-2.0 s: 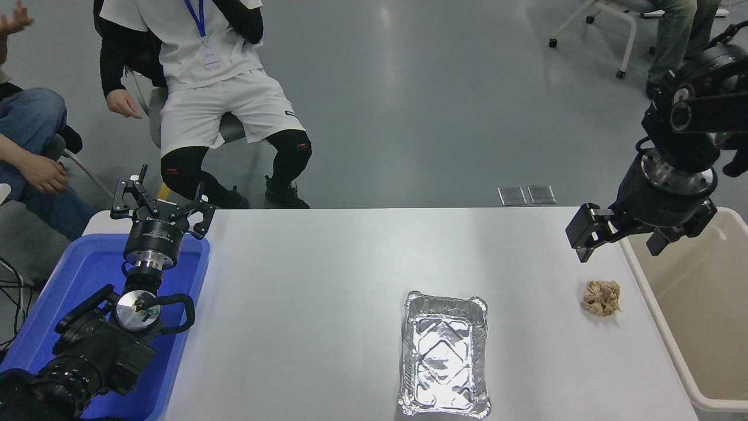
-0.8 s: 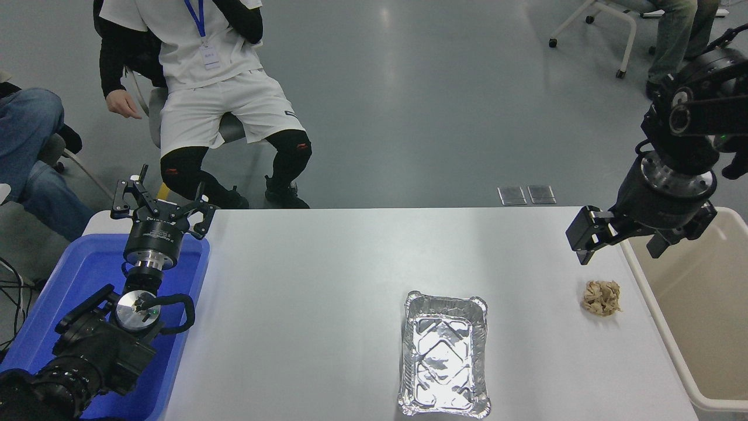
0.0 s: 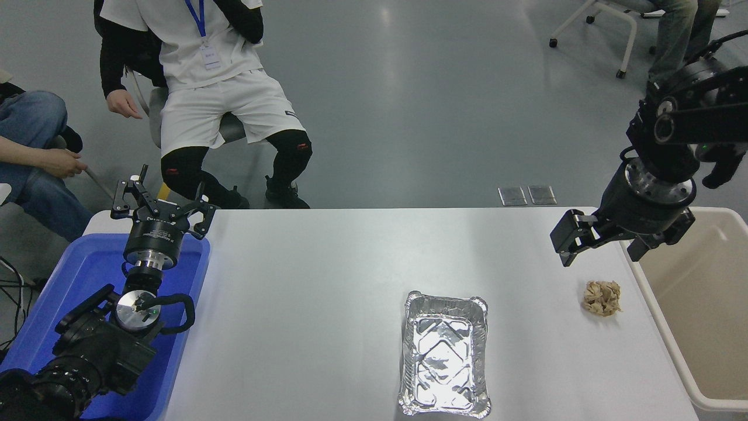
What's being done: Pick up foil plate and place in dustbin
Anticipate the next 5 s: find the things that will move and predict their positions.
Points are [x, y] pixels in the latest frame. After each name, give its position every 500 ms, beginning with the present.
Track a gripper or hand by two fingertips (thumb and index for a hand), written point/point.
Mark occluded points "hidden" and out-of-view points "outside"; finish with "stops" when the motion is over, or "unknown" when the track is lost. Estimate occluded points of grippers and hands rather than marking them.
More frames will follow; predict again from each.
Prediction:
silver foil tray: [445, 354] [445, 354] [445, 354] [445, 354] [445, 354] [445, 354] [445, 356] [444, 360] [465, 340] [511, 297] [531, 265]
right hand of person in white: outside outside outside outside outside [196, 24]/[194, 30] [233, 112]/[239, 125] [232, 107]/[235, 118] [215, 80]/[212, 88] outside outside
right hand of person in jeans: [78, 156]/[86, 167] [74, 162]/[84, 173] [67, 163]/[72, 173] [61, 168]/[65, 188] [61, 172]/[65, 189] [66, 177]/[70, 194] [63, 181]/[64, 198] [61, 175]/[63, 191] stops
robot's right gripper: [573, 259]/[637, 255] [531, 277]/[587, 279] [504, 289]/[555, 293] [471, 322]/[518, 328] [456, 333]/[501, 339] [456, 345]/[497, 350] [479, 361]/[479, 361] [478, 373]/[478, 373] [492, 360]/[492, 360] [544, 310]/[544, 310] [571, 269]/[571, 269]

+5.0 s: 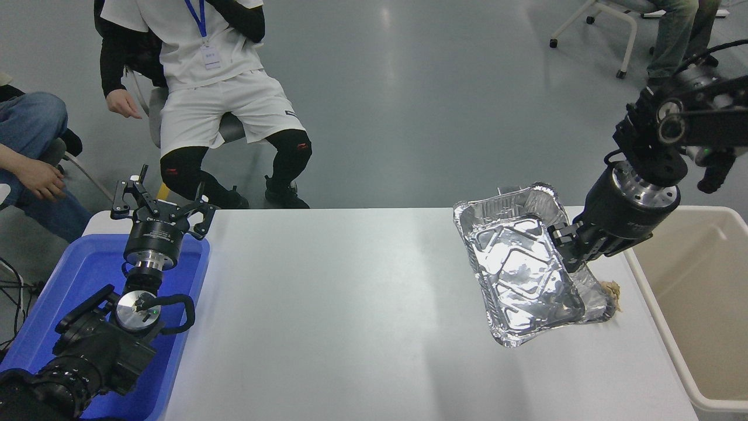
silver foil tray: [532, 264] [549, 226] [579, 212] [645, 209] [721, 220] [743, 258] [747, 284] [742, 287] [737, 283] hidden hidden
robot's right gripper: [571, 269]/[571, 269] [590, 229]/[590, 229] [604, 212]/[604, 212] [683, 210]/[683, 210] outside outside outside outside outside outside outside

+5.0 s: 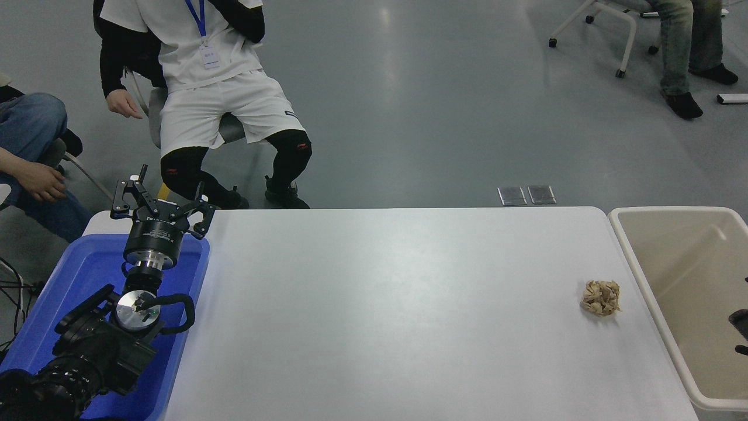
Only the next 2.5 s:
robot's right gripper: outside outside [707, 254]/outside [635, 250]/[690, 269] [575, 274]/[632, 272] [568, 256]/[628, 244]

